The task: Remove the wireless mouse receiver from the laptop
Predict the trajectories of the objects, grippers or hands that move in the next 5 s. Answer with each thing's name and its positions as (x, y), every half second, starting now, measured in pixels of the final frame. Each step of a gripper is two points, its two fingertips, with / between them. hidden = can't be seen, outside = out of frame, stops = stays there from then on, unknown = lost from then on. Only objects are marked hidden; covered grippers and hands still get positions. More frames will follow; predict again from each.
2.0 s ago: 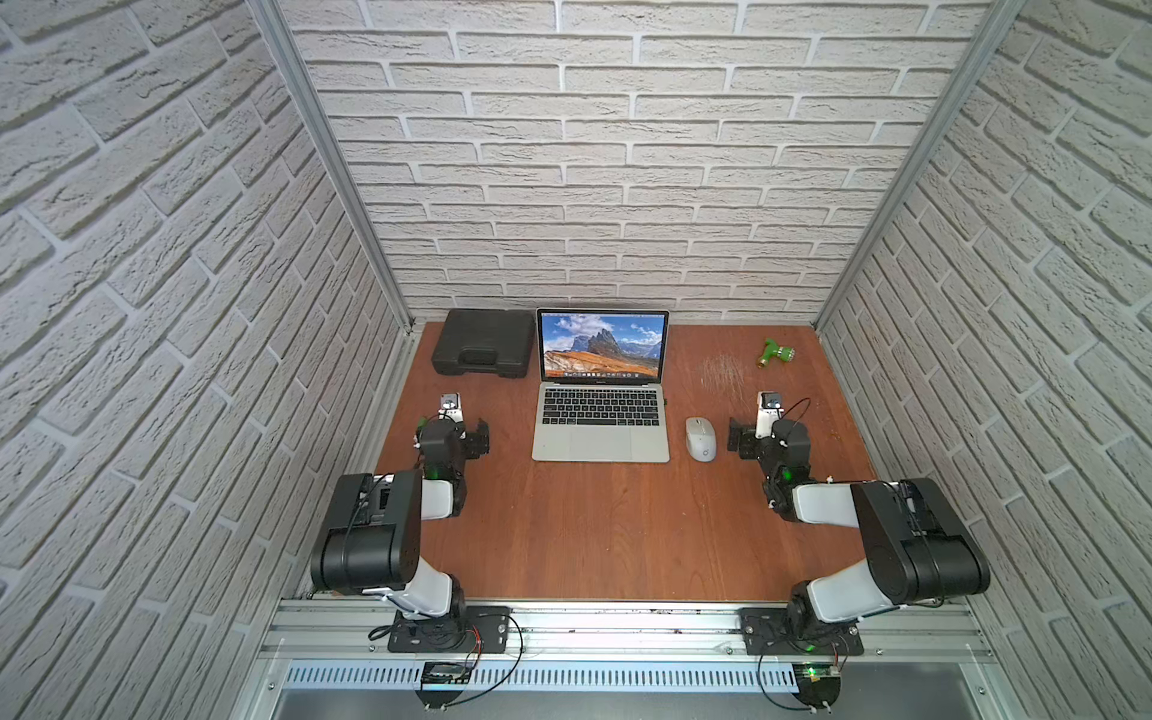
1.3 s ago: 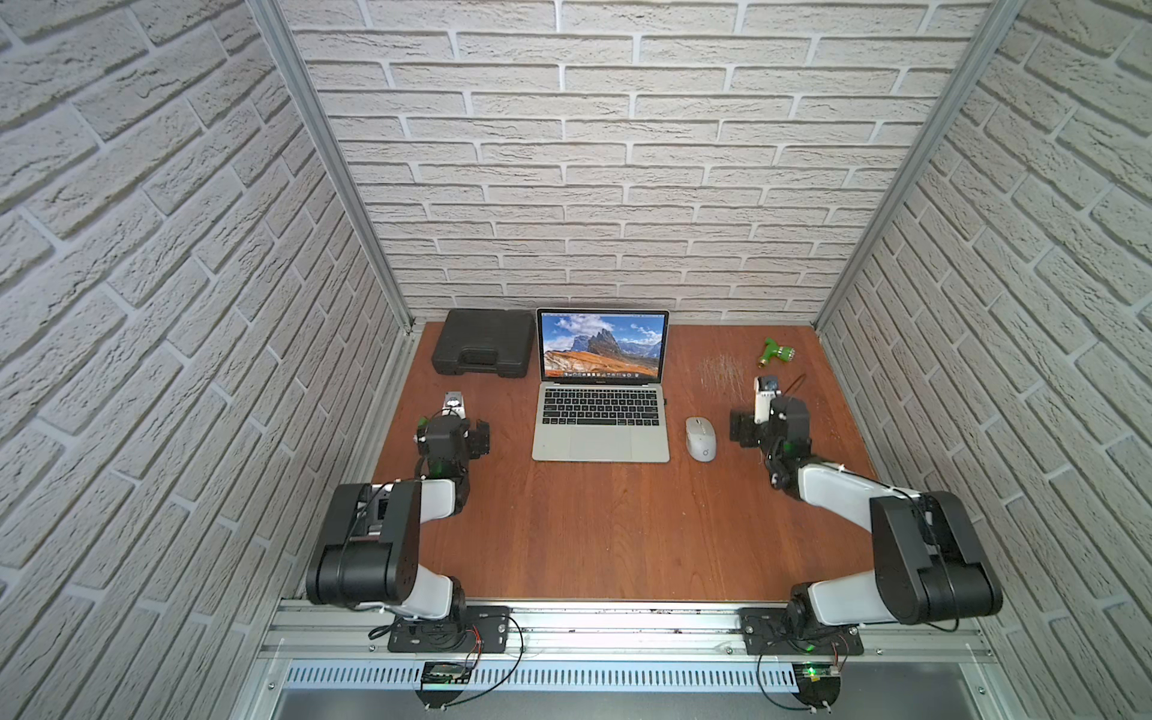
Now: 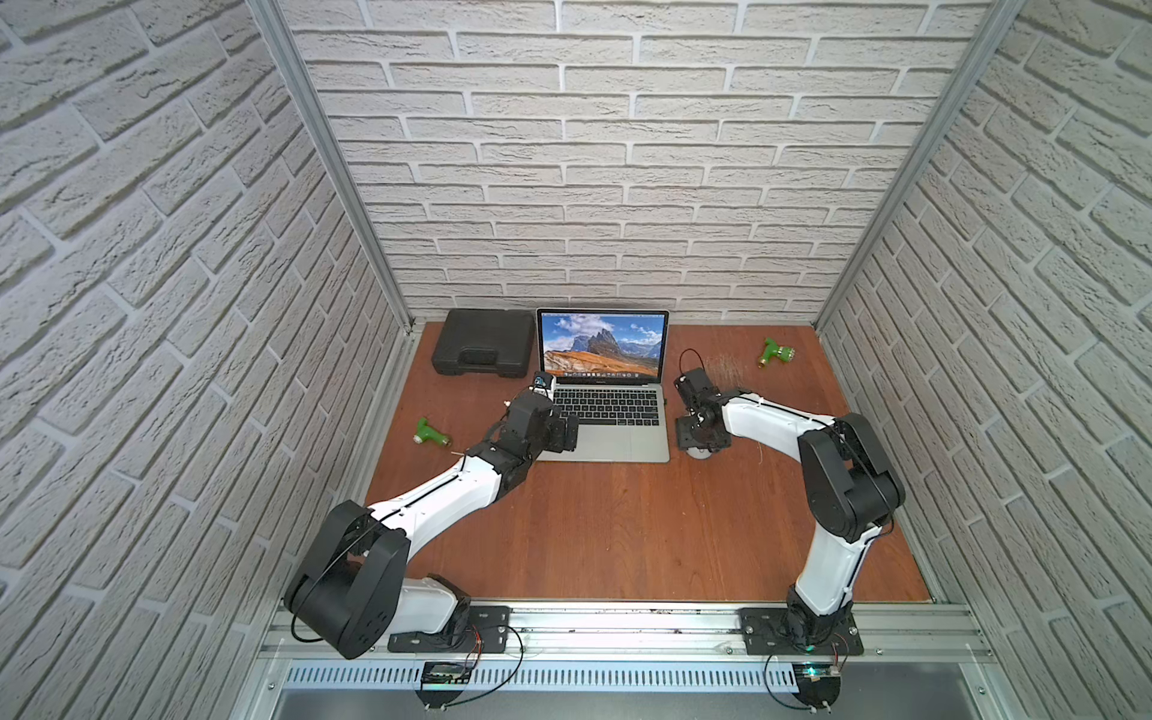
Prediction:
white wireless mouse: (700, 437) (657, 434) (643, 447) (628, 461) (625, 475) (632, 473) (637, 472) (639, 470) (639, 462) (639, 453) (635, 448)
robot's left gripper: (533, 412)/(575, 419) (553, 424)/(588, 451) (595, 433)/(616, 475) (598, 423)/(615, 469) (623, 439)/(628, 485) (632, 448)/(635, 479) (633, 451)/(636, 482) (633, 456)/(635, 479) (629, 454)/(633, 474) (625, 447)/(629, 466) (621, 445)/(628, 461)
robot's right gripper: (685, 440)/(712, 439) (649, 442)/(669, 437) (611, 490)/(615, 485) (630, 468)/(632, 467) (629, 479)/(629, 482) (638, 473)/(639, 480) (642, 474)/(642, 480) (643, 471)/(643, 478) (643, 460)/(643, 469) (659, 399)/(656, 406) (682, 300)/(694, 288)

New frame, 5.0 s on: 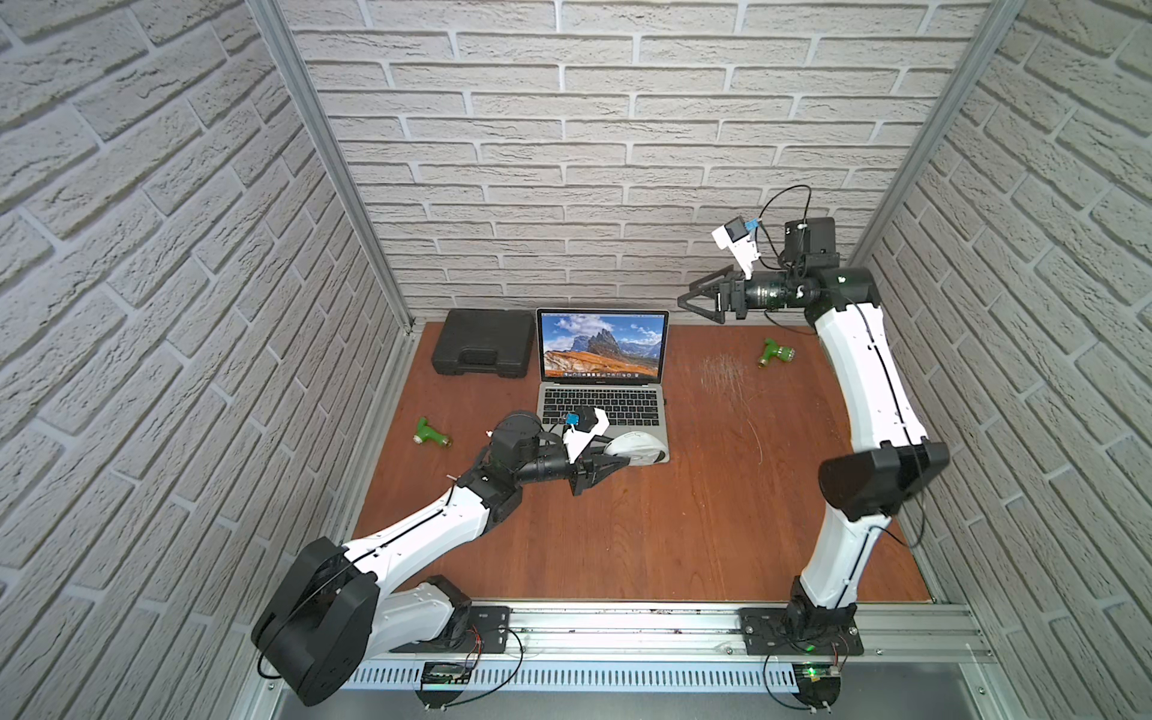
white wireless mouse: (635, 448) (596, 456) (590, 490) (603, 490) stops
robot's left gripper: (621, 445)/(628, 461) (580, 454)/(591, 459) (572, 507)/(583, 503) (591, 500)/(602, 495) (598, 500)/(608, 496) (598, 500)/(608, 496) (599, 501)/(609, 497) (600, 501)/(610, 497) (577, 505)/(601, 495) (543, 479)/(566, 468) (540, 437)/(559, 430)
robot's right gripper: (682, 300)/(694, 288) (670, 412)/(684, 380) (679, 417)/(683, 389) (678, 415)/(677, 392) (675, 419)/(673, 401) (671, 418)/(669, 400) (667, 412)/(665, 395) stops

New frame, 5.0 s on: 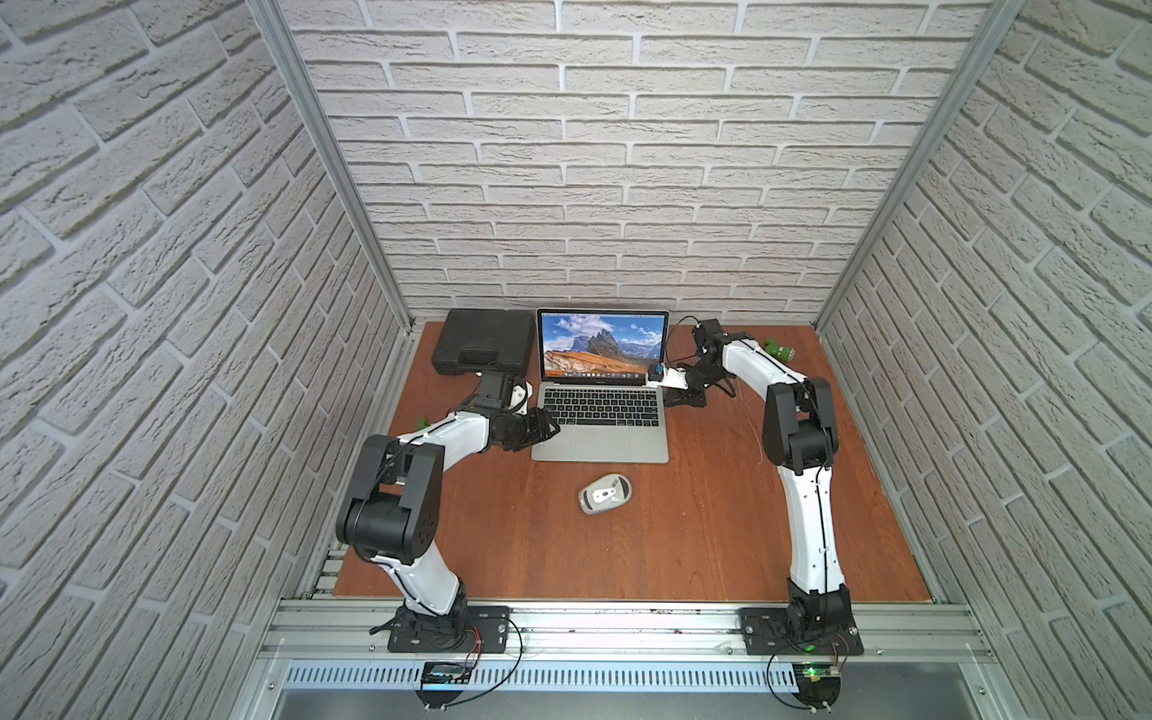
small USB mouse receiver: (664, 400) (664, 400) (666, 400) (674, 406) (667, 421) (639, 441) (639, 446) (641, 446) (643, 441) (644, 434) (644, 432)
robot's left gripper: (540, 437)/(559, 430) (540, 427)/(559, 420) (539, 424)/(558, 418) (539, 424)/(557, 417) (543, 409)/(559, 401) (590, 425)/(599, 417) (621, 433)/(629, 426) (627, 429)/(634, 423) (636, 433)/(641, 427) stops
robot's right gripper: (667, 405)/(666, 401) (669, 405)/(668, 400) (671, 404)/(671, 400) (682, 406)/(682, 402) (677, 413)/(677, 408) (648, 448)/(648, 442) (641, 453)/(641, 447) (644, 451)/(645, 445) (647, 447)/(647, 441) stops

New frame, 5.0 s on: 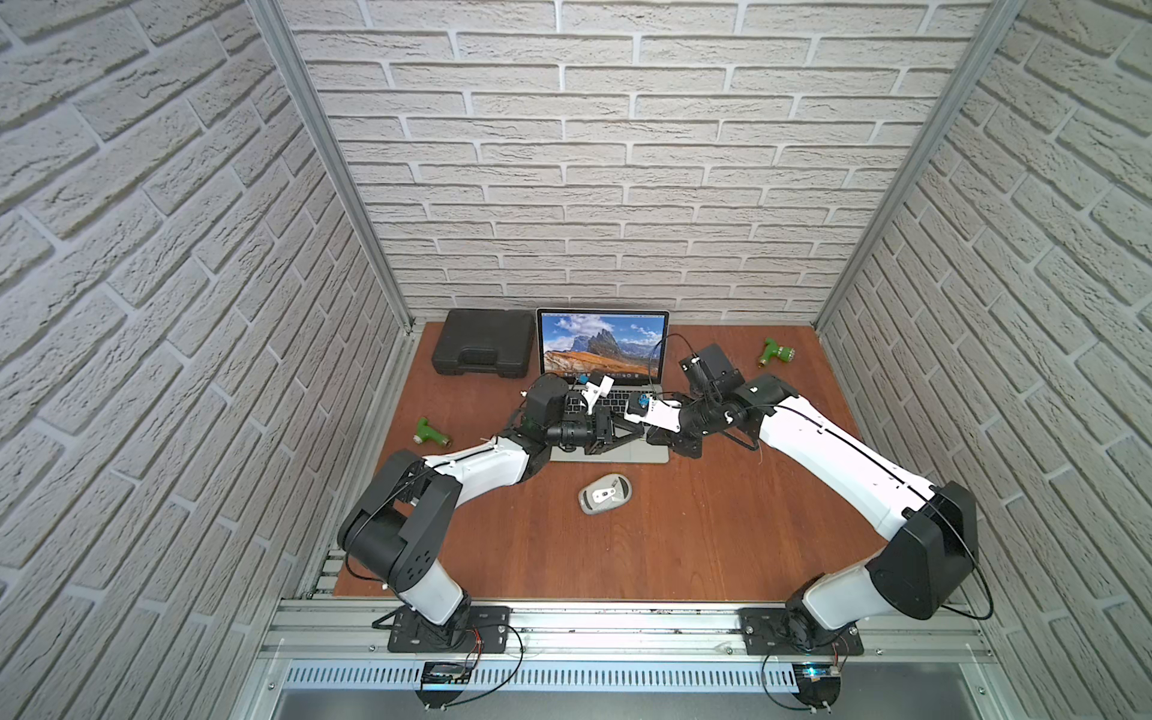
small USB mouse receiver: (644, 432) (644, 432) (640, 426) (634, 410) (635, 395) stops
robot's left gripper: (642, 435)/(644, 433) (643, 434)/(645, 433) (643, 433)/(644, 432) (629, 407)/(630, 407) (634, 387)/(635, 387) stops
robot's right gripper: (650, 442)/(650, 436) (649, 441)/(650, 435) (649, 443)/(651, 429) (701, 367)/(713, 364) (634, 405)/(641, 410) (646, 392)/(650, 396) (642, 388)/(644, 390) stops

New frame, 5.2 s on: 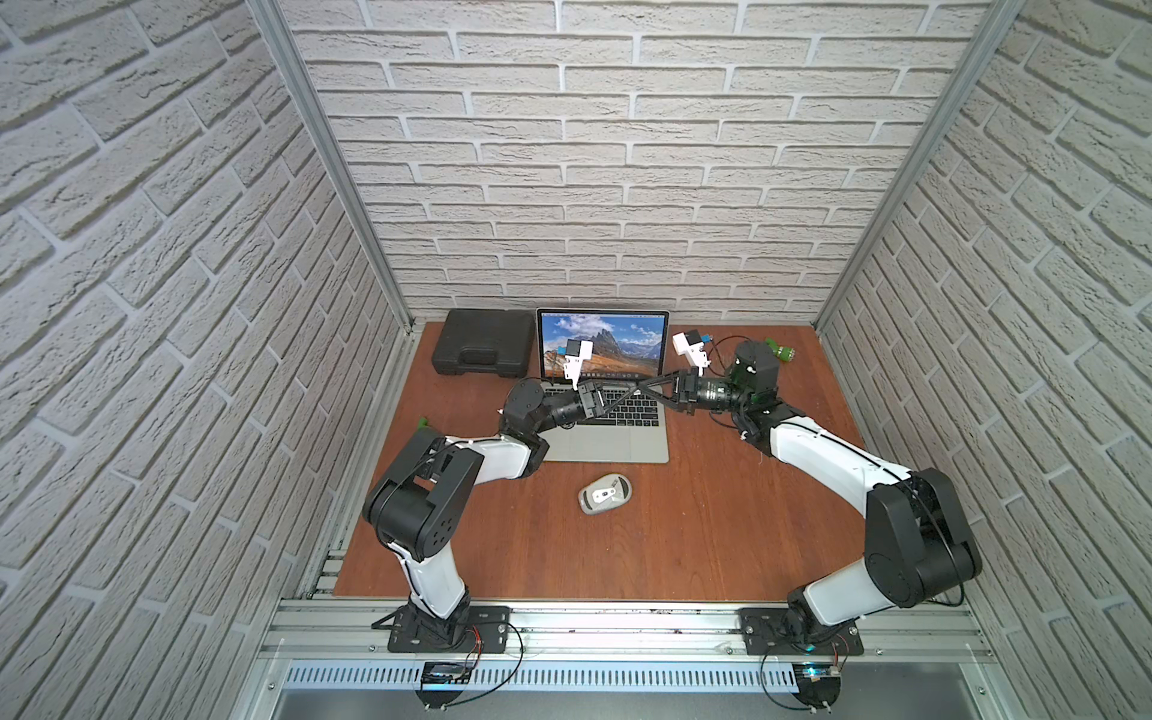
small USB mouse receiver: (637, 389) (636, 398) (635, 407) (623, 493) (608, 479) (616, 482) stops
robot's left gripper: (636, 388)/(637, 387) (635, 387)/(635, 387) (592, 391)/(598, 386) (550, 491)/(567, 481) (568, 497)/(587, 485) (580, 499)/(596, 490) (585, 496)/(598, 488) (590, 492)/(599, 487) (584, 493)/(598, 485) (587, 501)/(605, 491) (597, 498)/(605, 493)
robot's right gripper: (638, 388)/(638, 389) (638, 388)/(638, 389) (637, 403)/(638, 403) (621, 496)/(622, 496) (609, 478)/(610, 478) (613, 484)/(614, 484) stops

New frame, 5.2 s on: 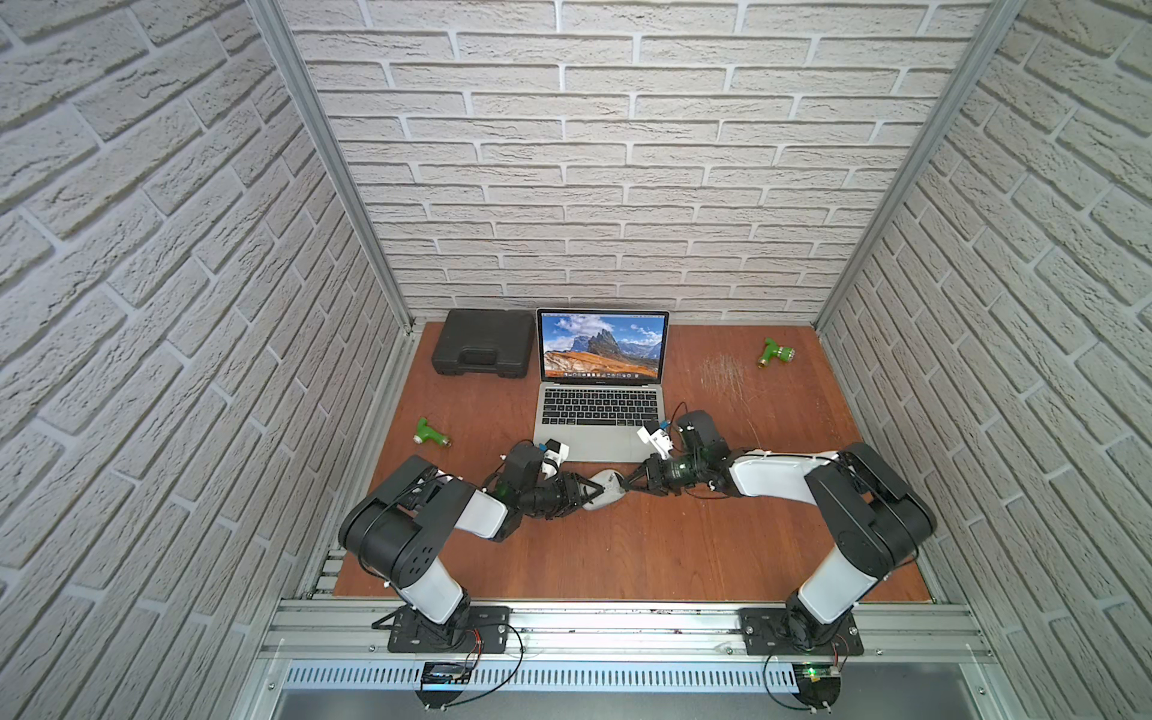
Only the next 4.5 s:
white wireless mouse: (603, 490) (604, 481) (606, 473) (608, 467) stops
small USB mouse receiver: (623, 482) (621, 471) (619, 459) (617, 451) (617, 449) hidden hidden hidden hidden hidden
robot's left gripper: (591, 497)/(600, 491) (590, 483)/(601, 478) (593, 479)/(605, 474) (596, 472)/(607, 467) (603, 469)/(612, 464) stops
robot's right gripper: (623, 484)/(625, 485) (640, 439)/(642, 439) (628, 455)/(630, 455) (619, 450)/(621, 451) (616, 443)/(619, 444) stops

